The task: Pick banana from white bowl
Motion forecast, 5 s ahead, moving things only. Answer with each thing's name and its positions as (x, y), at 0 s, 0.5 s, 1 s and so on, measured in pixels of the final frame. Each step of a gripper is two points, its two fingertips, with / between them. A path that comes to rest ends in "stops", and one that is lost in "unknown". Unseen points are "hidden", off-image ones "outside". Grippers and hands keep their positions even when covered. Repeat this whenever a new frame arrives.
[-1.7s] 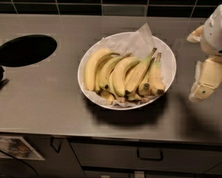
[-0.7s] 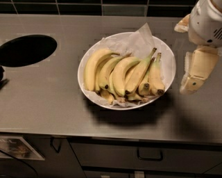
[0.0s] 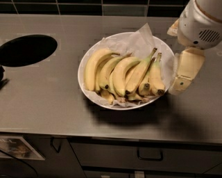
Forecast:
robot gripper: (172, 93)/(168, 33) (162, 91)/(162, 35) (152, 88)/(157, 36) (145, 86)/(153, 37) (138, 83)/(154, 37) (135, 81)/(155, 38) (129, 79)/(163, 42) (122, 77)/(173, 46) (118, 74)/(174, 46) (117, 72)/(173, 46) (116, 73)/(169, 49)

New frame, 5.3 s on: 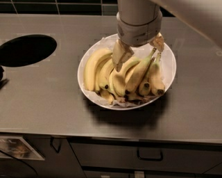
robot gripper: (118, 71)/(161, 51) (111, 66)/(157, 44) (114, 60)/(152, 42) (114, 60)/(152, 42) (112, 59)/(158, 39) (115, 57)/(161, 40) (122, 56)/(160, 44) (119, 59)/(152, 50) (118, 62)/(144, 55) (121, 60)/(146, 54) (123, 58)/(148, 53)

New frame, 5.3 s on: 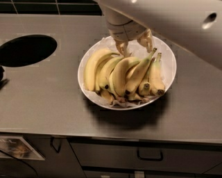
robot gripper: (125, 57)/(150, 52) (129, 58)/(153, 54) (133, 60)/(156, 56) (135, 63)/(159, 59) (136, 65)/(159, 63) stops

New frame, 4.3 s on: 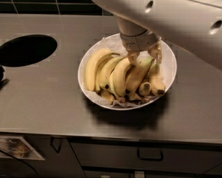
yellow banana: (139, 73) (139, 73) (139, 73) (139, 73) (138, 73) (138, 73) (137, 73) (136, 73) (136, 73) (136, 72) (136, 69)
robot gripper: (136, 65)/(159, 63) (136, 65)/(160, 64) (136, 65)/(159, 63) (136, 65)/(159, 63) (136, 65)/(158, 63) (134, 65)/(155, 63) (133, 65)/(152, 63) (133, 64)/(150, 63) (133, 64)/(149, 63) (133, 61)/(148, 60) (132, 54)/(147, 52)

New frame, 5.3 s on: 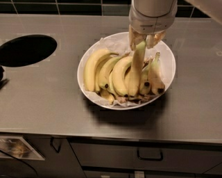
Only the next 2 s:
yellow banana: (137, 67) (137, 63) (135, 55) (132, 45) (129, 36)
robot gripper: (134, 50)/(149, 48) (133, 44)/(148, 42) (130, 35)/(146, 33) (127, 25)/(142, 23) (123, 16)/(139, 13)

